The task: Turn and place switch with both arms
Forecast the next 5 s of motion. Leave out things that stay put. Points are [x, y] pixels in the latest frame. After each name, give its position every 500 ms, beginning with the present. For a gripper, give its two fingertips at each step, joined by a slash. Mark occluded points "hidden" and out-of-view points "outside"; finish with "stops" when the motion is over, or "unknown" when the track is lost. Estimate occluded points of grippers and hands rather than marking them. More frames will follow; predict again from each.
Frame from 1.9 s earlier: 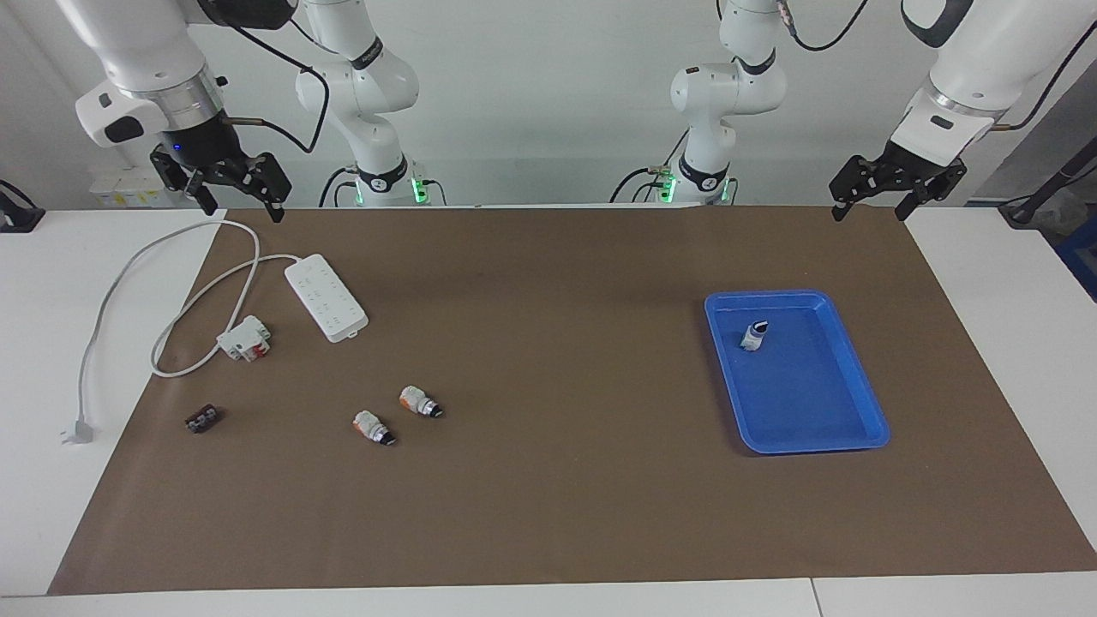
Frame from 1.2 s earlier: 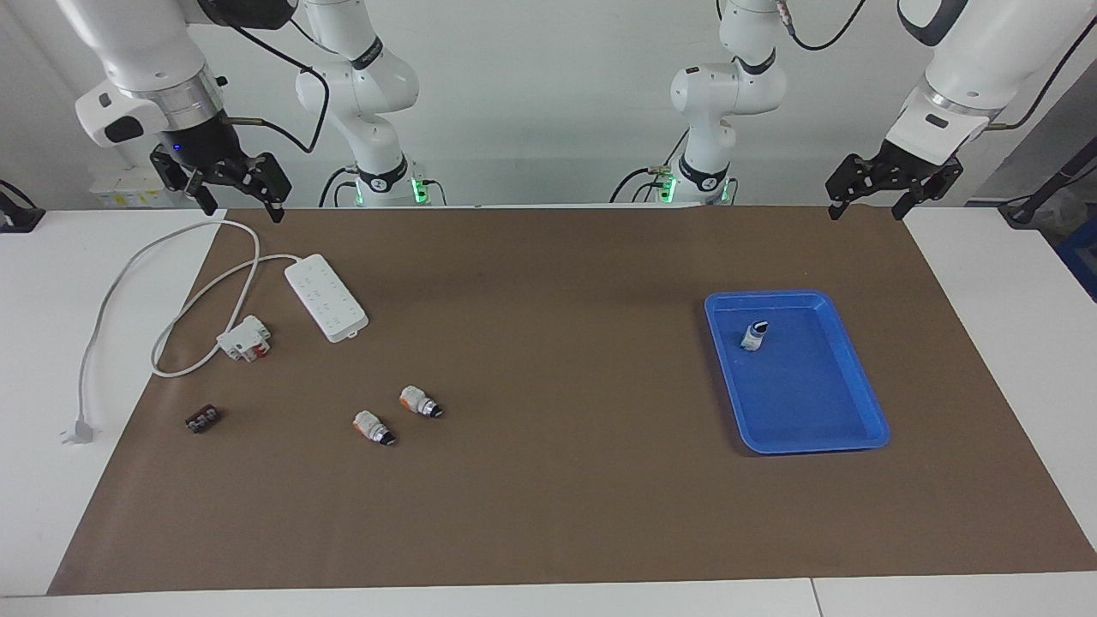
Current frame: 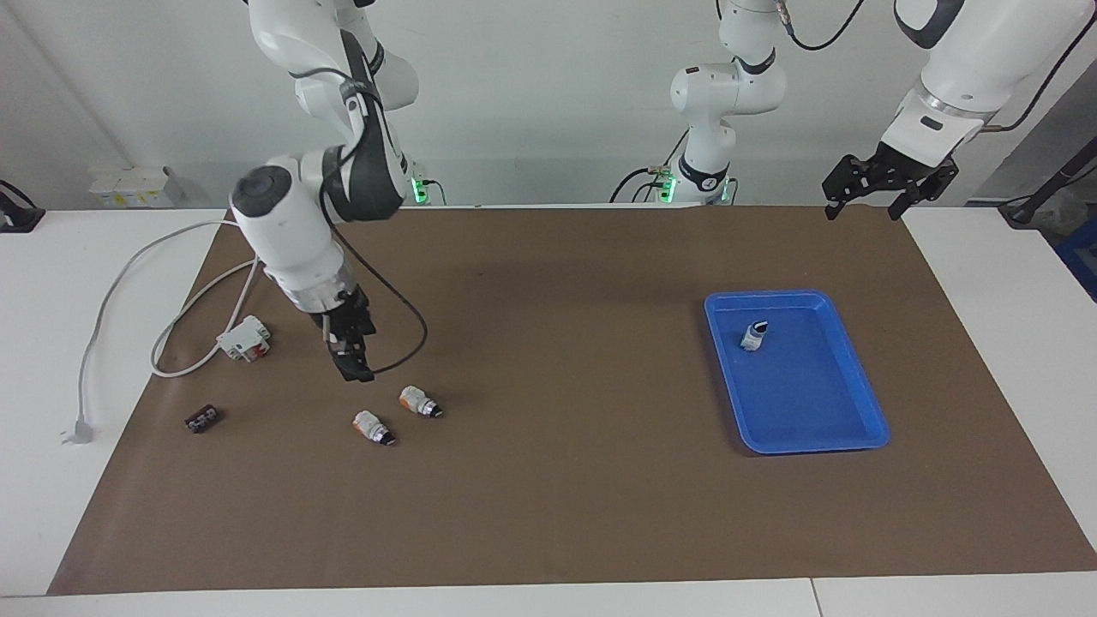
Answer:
white and orange switch with black knob: [420, 403] [421, 403] [422, 403] [439, 380] [483, 340] [563, 284] [626, 243] [651, 226] stops
robot's left gripper: [833, 215]/[892, 215] [832, 215]/[891, 215] [832, 214]/[890, 214] [835, 219]/[895, 219] [831, 221]/[888, 222] [771, 214]/[817, 226] [702, 201]/[727, 218] [685, 197]/[701, 214] [684, 204]/[698, 220] [661, 209]/[675, 224] [662, 210]/[675, 225]
robot's right gripper: [364, 331]/[363, 373] [415, 364]/[404, 409] [418, 371]/[409, 410] [421, 381]/[420, 397] [451, 346]/[457, 360] [538, 300]/[549, 309] [623, 246]/[633, 257] [633, 236]/[643, 247] stops

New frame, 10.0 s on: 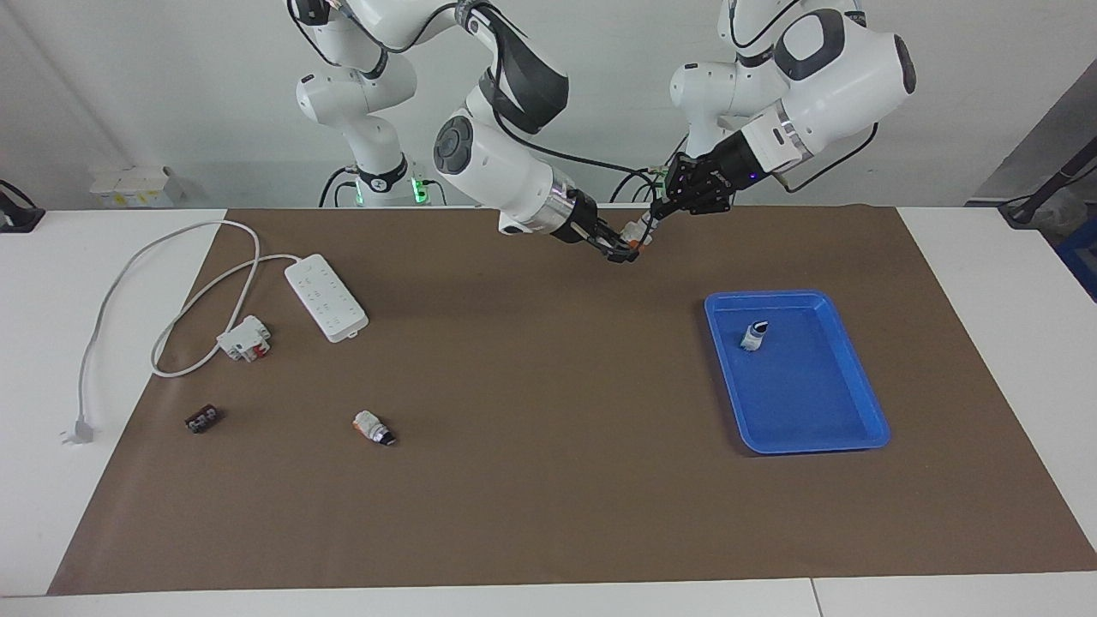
white and orange switch with black knob: [639, 230] [636, 228] [636, 226] [634, 228] [633, 230] [633, 230] [633, 230] [635, 232] [657, 251] [708, 289] [766, 342]
robot's left gripper: [654, 212]/[657, 214] [647, 208]/[650, 210] [643, 206]/[645, 206] [640, 209]/[642, 207] [638, 212]/[638, 209] [638, 212]/[639, 210] [639, 212]/[640, 210] [640, 214]/[640, 211] [660, 228]/[660, 225] [718, 281]/[718, 278] [778, 333]/[778, 329]
robot's right gripper: [624, 247]/[634, 257] [623, 247]/[632, 258] [623, 247]/[633, 257] [622, 249]/[632, 260] [621, 251]/[631, 262] [621, 251]/[631, 262] [621, 251]/[631, 262] [621, 244]/[636, 261] [596, 222]/[627, 248] [525, 225]/[565, 243] [421, 258]/[470, 269]

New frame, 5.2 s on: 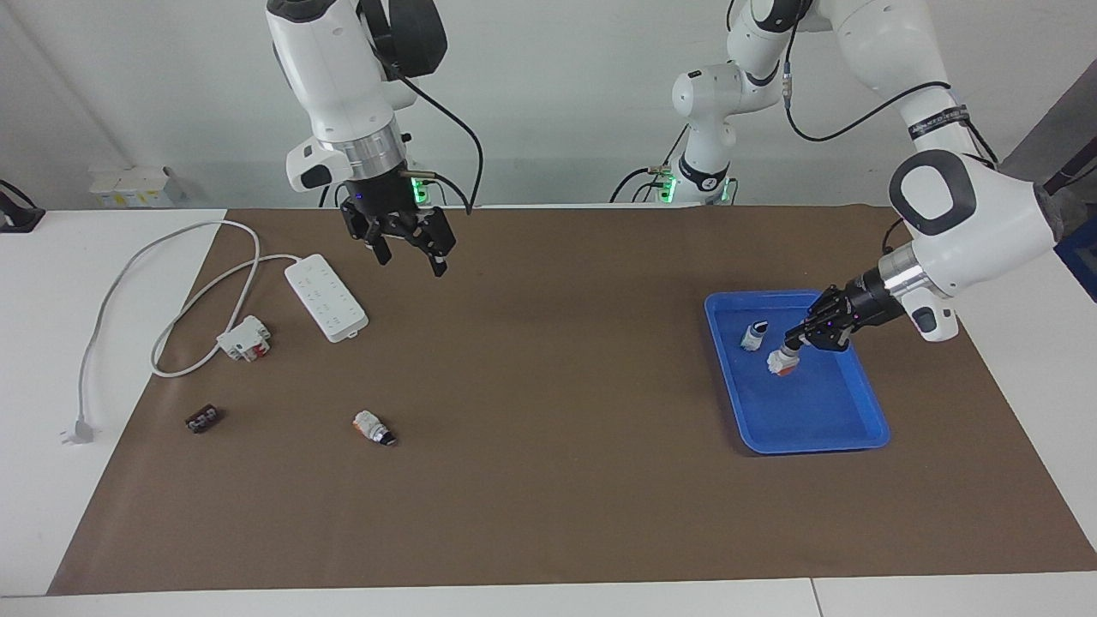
robot's left gripper: [789, 343]/[790, 339] [807, 343]/[808, 340] [783, 331]/[784, 328] [790, 332]/[791, 329] [788, 332]/[790, 328] [795, 346]/[808, 325] [762, 345]/[790, 325] [747, 331]/[791, 321] [777, 302]/[826, 302] [794, 283]/[849, 285] [814, 262]/[871, 263]
robot's right gripper: [390, 262]/[441, 273] [333, 241]/[390, 251] [260, 228]/[323, 231] [235, 229]/[300, 230] stops

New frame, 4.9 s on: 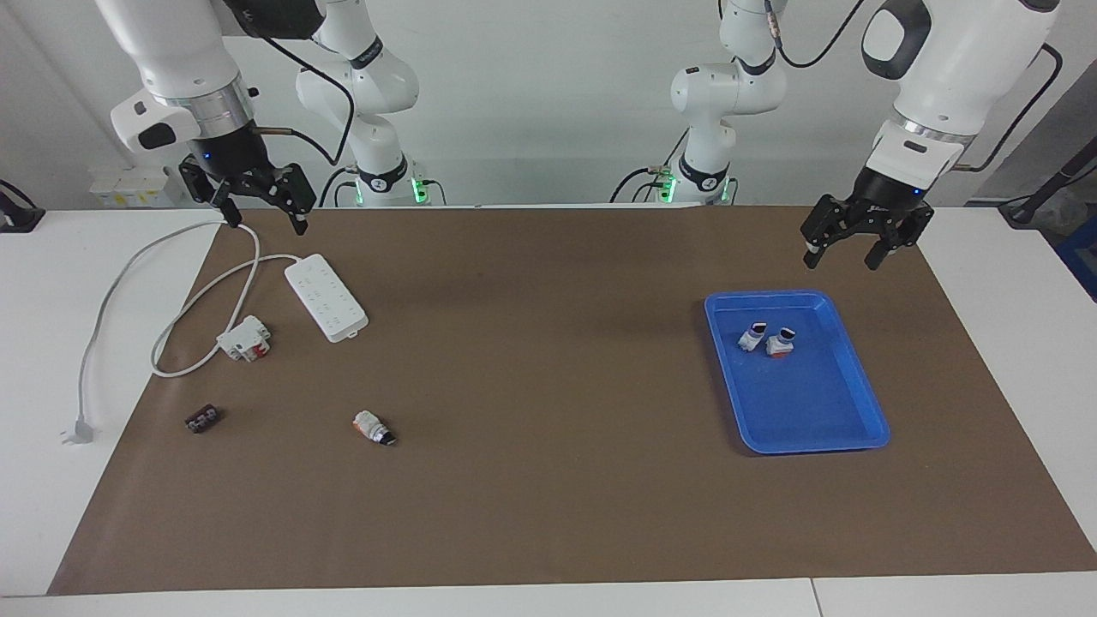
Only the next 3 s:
robot's left gripper: [811, 265]/[868, 266] [822, 246]/[883, 251] [824, 219]/[887, 226] [822, 205]/[885, 213] stops

